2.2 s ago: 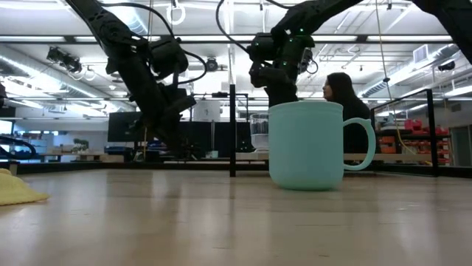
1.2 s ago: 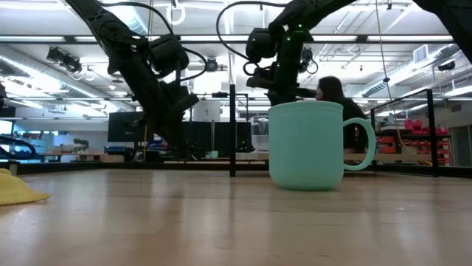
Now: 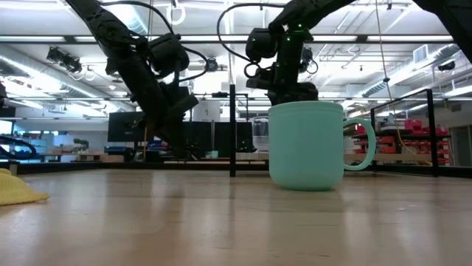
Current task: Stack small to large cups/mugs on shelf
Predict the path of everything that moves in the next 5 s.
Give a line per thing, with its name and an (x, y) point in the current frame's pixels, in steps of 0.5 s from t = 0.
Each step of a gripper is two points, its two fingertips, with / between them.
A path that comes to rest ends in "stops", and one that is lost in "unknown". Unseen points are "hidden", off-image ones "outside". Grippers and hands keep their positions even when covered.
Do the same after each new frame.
robot's left gripper: (183, 150)/(184, 149) (183, 150)/(183, 150) (183, 150)/(184, 150) (183, 150)/(184, 149) (187, 147)/(188, 147) (190, 146)/(191, 145) stops
robot's right gripper: (278, 123)/(279, 123) (276, 123)/(280, 123) (283, 101)/(289, 102) (304, 45)/(305, 50) (320, 81)/(317, 85) (309, 78)/(305, 82) (308, 109)/(304, 112) (305, 117)/(301, 119) (297, 109)/(293, 111) (295, 110)/(292, 112) (302, 127)/(298, 128)

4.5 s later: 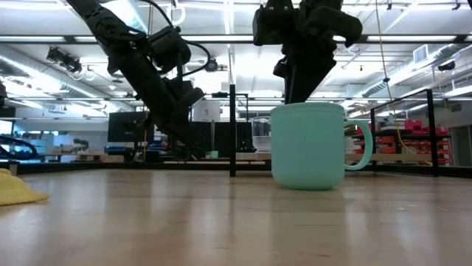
mint green mug: (313, 146) (316, 146) (316, 146) (314, 146) (316, 140) (346, 109) (368, 128) (380, 138) (389, 147) stops
robot's right gripper: (295, 110)/(292, 112) (302, 127)/(298, 128) (294, 115)/(291, 117) (299, 124)/(296, 126) (297, 125)/(297, 126) (346, 94)/(346, 94) (385, 120)/(385, 120) (394, 125)/(396, 126) (393, 119)/(401, 123) (396, 84)/(396, 92) (383, 115)/(378, 117)

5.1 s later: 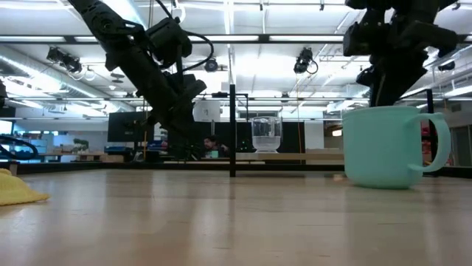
mint green mug: (389, 147) (389, 147) (391, 146) (377, 118) (342, 84) (323, 97) (318, 114) (320, 126) (324, 129) (323, 130) (321, 131)
robot's right gripper: (380, 114)/(375, 116) (373, 118)/(367, 121) (370, 133)/(365, 135) (359, 126)/(359, 126) (331, 58)/(331, 58) (327, 89)/(327, 89) (313, 109)/(313, 109) (321, 120)/(321, 120) stops

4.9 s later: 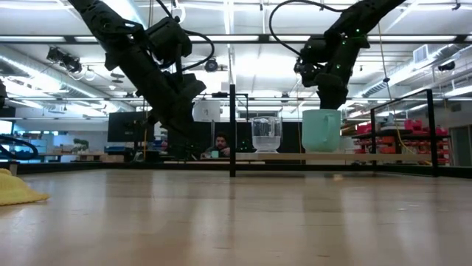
robot's right gripper: (320, 122)/(321, 123) (319, 122)/(320, 122) (317, 121)/(318, 122) (315, 121)/(316, 122) (310, 109)/(312, 110) (348, 71)/(350, 75) (454, 2)/(452, 12) outside outside outside outside

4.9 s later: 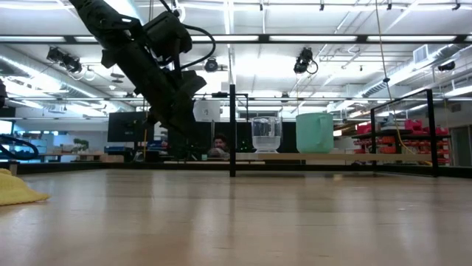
lavender grey mug: hidden hidden hidden (417, 108) (376, 136) (384, 144) (392, 143) (399, 143) stops
robot's left gripper: (199, 140)/(200, 140) (199, 140)/(200, 140) (199, 140)/(200, 140) (197, 149)/(198, 148) (196, 151)/(197, 151) stops
robot's right gripper: outside outside outside (410, 92)/(411, 93) (384, 123)/(386, 123) (389, 124)/(394, 126) (413, 108)/(412, 112) (419, 90)/(412, 95) (382, 91)/(370, 94) (370, 95)/(358, 98) (372, 128)/(359, 130)

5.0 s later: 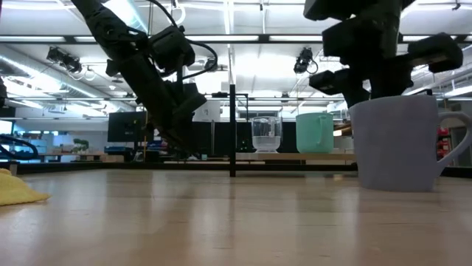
lavender grey mug: (402, 143) (405, 143) (404, 143) (402, 142) (396, 137) (386, 108) (374, 81) (368, 92) (360, 101) (362, 115) (365, 128)
robot's right gripper: (372, 128)/(359, 130) (362, 116)/(348, 117) (364, 114)/(350, 116) (360, 116)/(349, 117) (351, 116)/(351, 116) (358, 84)/(358, 84) (359, 60)/(359, 60) (363, 77)/(363, 77) (357, 89)/(357, 89) (359, 107)/(359, 107) (362, 112)/(362, 112)

